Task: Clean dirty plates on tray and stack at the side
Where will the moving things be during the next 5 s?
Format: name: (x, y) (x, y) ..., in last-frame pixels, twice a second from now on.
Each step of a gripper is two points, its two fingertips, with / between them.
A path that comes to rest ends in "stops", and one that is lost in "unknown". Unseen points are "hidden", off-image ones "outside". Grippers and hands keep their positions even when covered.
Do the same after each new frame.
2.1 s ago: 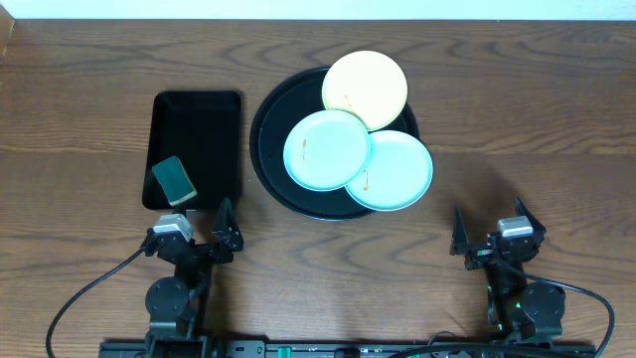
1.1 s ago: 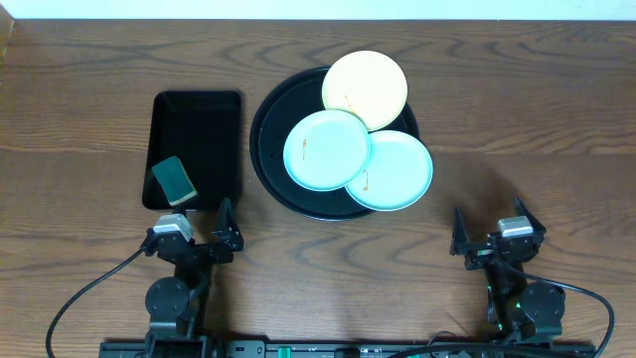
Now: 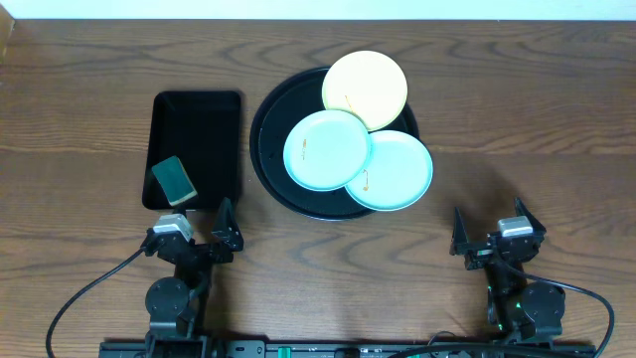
robot's left gripper: (186, 206)/(228, 201) (186, 206)/(228, 201) (187, 206)/(229, 202) (135, 187)/(196, 182) (135, 152)/(203, 148) (138, 169)/(200, 157) (146, 180)/(206, 167) (149, 181)/(207, 169) (149, 181)/(207, 169) (149, 182)/(207, 170) (150, 166)/(208, 153)
robot's right gripper: (456, 207)/(512, 199) (456, 207)/(512, 199) (456, 207)/(511, 200) (461, 194)/(516, 189) (439, 102)/(486, 100) (373, 111)/(410, 104) (359, 125)/(385, 122) (359, 141)/(376, 140) (359, 151)/(373, 150) (364, 150)/(364, 150) (376, 132)/(376, 132)

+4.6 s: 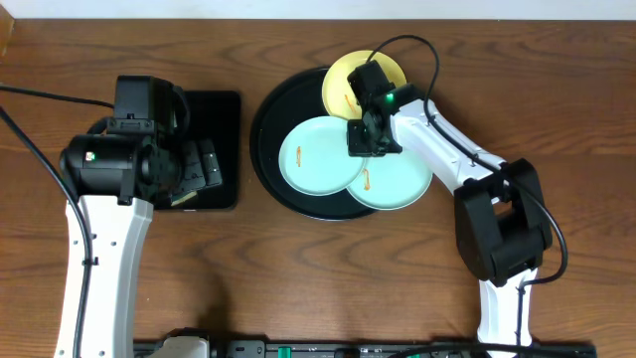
green and yellow sponge: (174, 181) (174, 181) (174, 181) (174, 181) (174, 181) (174, 181) (183, 177) (197, 172) stops
light blue plate: (323, 155) (330, 143) (331, 137) (324, 137) (317, 138) stops
robot's left gripper: (149, 182)/(207, 170) (153, 161)/(209, 147) (159, 179)/(199, 162) (160, 181)/(196, 166) (156, 187)/(190, 172) (156, 188)/(188, 172) (172, 181)/(196, 171) (185, 169)/(213, 160) (182, 167)/(216, 157) (184, 165)/(213, 157) (197, 163)/(205, 161)
robot's right gripper: (364, 148)/(364, 148) (377, 128)/(377, 128) (376, 125)/(376, 125) (362, 127)/(362, 127) stops

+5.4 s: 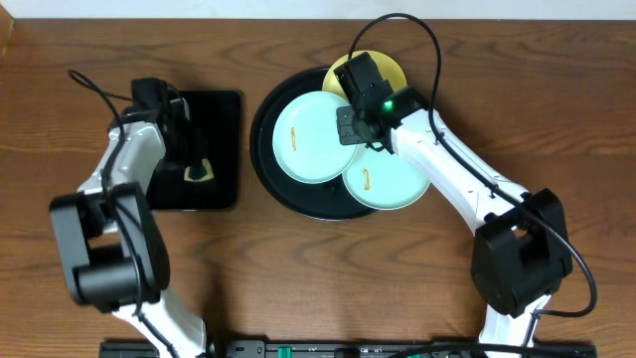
robot's left gripper: (196, 154)/(198, 153) (191, 148)/(196, 147) (183, 166)/(213, 158) (195, 178)/(205, 175) (175, 172)/(212, 163) (170, 163)/(206, 149) (188, 167)/(211, 161) (188, 165)/(219, 161) (200, 152)/(203, 152) (196, 145)/(198, 144) (187, 159)/(216, 154)

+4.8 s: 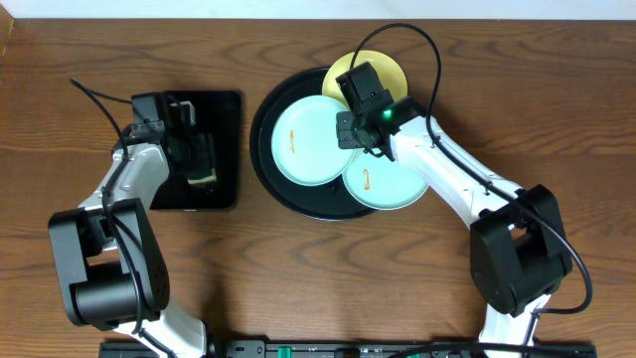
green and yellow sponge: (201, 163) (201, 163) (201, 163) (201, 163) (201, 163) (201, 163) (201, 163) (201, 163) (201, 163) (197, 154) (187, 142)
light blue plate: (315, 140) (315, 144) (314, 147) (314, 149) (314, 149) (313, 149) (312, 150) (312, 155) (317, 146) (317, 151) (315, 153)
robot's left gripper: (187, 157)/(215, 153) (192, 164)/(216, 160) (192, 164)/(215, 160) (192, 164)/(215, 161) (192, 164)/(216, 161) (192, 164)/(216, 161) (192, 164)/(216, 161) (192, 165)/(216, 161) (195, 164)/(212, 162) (196, 155)/(198, 155) (180, 139)/(183, 139)
robot's right gripper: (354, 130)/(355, 130) (354, 130)/(356, 130) (355, 134)/(367, 133) (359, 136)/(371, 136) (354, 141)/(365, 141) (350, 145)/(357, 145) (350, 146)/(357, 146) (353, 147)/(353, 147) (356, 135)/(356, 135) (357, 140)/(357, 140) (350, 135)/(350, 135)

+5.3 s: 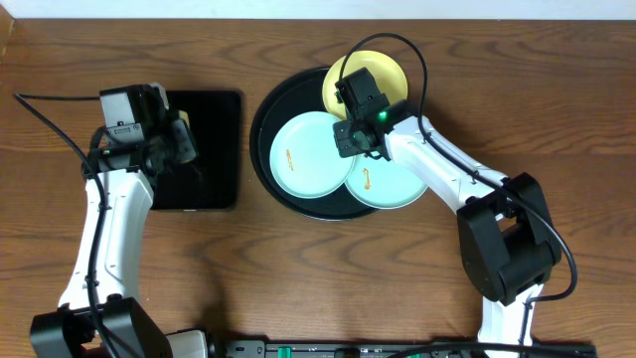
green and yellow sponge: (182, 135) (191, 133) (205, 132) (251, 142) (286, 149) (298, 151) (304, 155) (305, 155) (304, 153) (301, 149) (300, 145)
robot's left gripper: (181, 139)/(183, 138) (188, 137)/(191, 137) (205, 135)/(207, 134) (255, 151)/(257, 151) (284, 147)/(287, 148) (300, 150)/(303, 150) (302, 157)/(305, 157) (304, 157)/(306, 157) (300, 152)/(303, 153) (299, 147)/(301, 147) (296, 146)/(299, 146)
robot's right gripper: (351, 138)/(351, 138) (354, 139)/(354, 139) (359, 150)/(359, 150) (355, 138)/(355, 138) stops

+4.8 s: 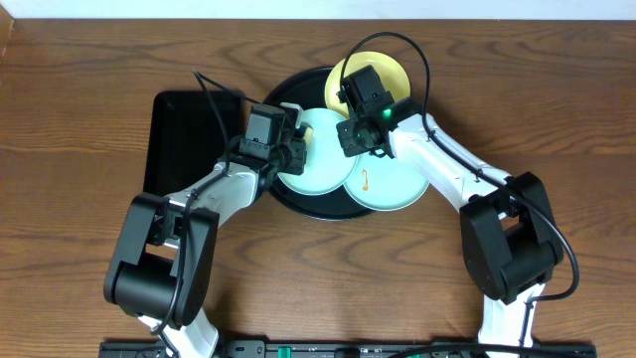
green and yellow sponge: (300, 146) (300, 144) (299, 141) (298, 138) (299, 134) (292, 122) (258, 92) (219, 113) (203, 127) (201, 135) (200, 144)
light blue plate: (316, 151) (316, 151) (316, 151) (316, 153) (316, 154) (315, 157) (316, 160) (321, 142) (320, 128) (314, 116) (308, 104)
robot's left gripper: (297, 146)/(299, 147) (296, 143)/(299, 143) (295, 139)/(297, 140) (294, 136)/(297, 137) (295, 136)/(298, 136) (296, 122)/(298, 122) (242, 74)/(245, 74) (191, 110)/(193, 109) (192, 138)/(194, 137) (193, 145)/(195, 143) (200, 146)/(202, 144)
robot's right gripper: (354, 137)/(354, 137) (354, 138)/(354, 138) (354, 138)/(354, 138) (354, 140)/(354, 140) (354, 143)/(354, 143) (354, 144)/(354, 144) (350, 140)/(350, 140) (354, 112)/(354, 112) (346, 86)/(346, 86) (305, 79)/(305, 79) (311, 74)/(311, 74)

